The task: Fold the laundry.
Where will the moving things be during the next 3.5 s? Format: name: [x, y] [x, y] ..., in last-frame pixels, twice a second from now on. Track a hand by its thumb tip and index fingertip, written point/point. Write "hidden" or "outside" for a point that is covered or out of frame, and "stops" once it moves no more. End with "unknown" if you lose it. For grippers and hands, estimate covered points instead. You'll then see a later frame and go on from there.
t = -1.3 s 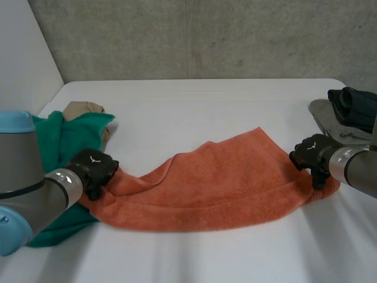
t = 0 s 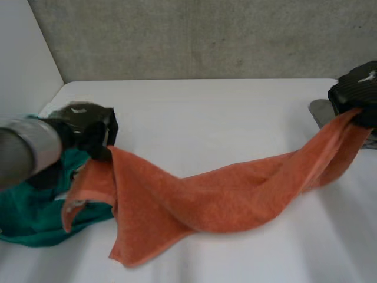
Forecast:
orange towel: [208, 195] [212, 177] [208, 178] [203, 157] [196, 162] [215, 9] [208, 127] [207, 129]
left black-gloved robot hand: [109, 156]/[112, 144] [128, 146]/[142, 97] [127, 191]/[138, 163] [101, 150]/[107, 132] [86, 127]/[90, 117] outside [124, 146]/[128, 135] [105, 157]/[108, 146]
right black-gloved robot hand: [353, 120]/[343, 115] [303, 140]/[295, 127] [314, 155]/[306, 143] outside [376, 96]/[369, 91] outside [316, 138]/[312, 129] [329, 149]/[325, 140]

